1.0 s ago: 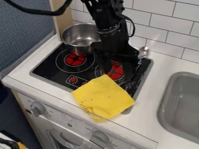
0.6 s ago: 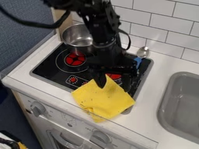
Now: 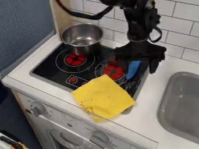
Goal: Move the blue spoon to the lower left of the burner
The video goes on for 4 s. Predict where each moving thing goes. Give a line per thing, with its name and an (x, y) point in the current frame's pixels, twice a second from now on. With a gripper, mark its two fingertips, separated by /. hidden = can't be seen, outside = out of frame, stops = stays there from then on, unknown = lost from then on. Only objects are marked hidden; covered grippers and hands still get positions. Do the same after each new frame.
spoon with blue handle: (136, 63) (136, 63) (136, 63) (128, 63) (94, 61) (60, 60) (44, 63) (43, 66) (47, 68)
black robot gripper: (124, 71)/(152, 73) (129, 67)/(154, 69) (125, 64)/(149, 67) (122, 64)/(135, 65) (89, 60)/(100, 61) (57, 57)/(65, 58) (39, 63)/(49, 65) (36, 67)/(46, 70) (37, 68)/(52, 69)

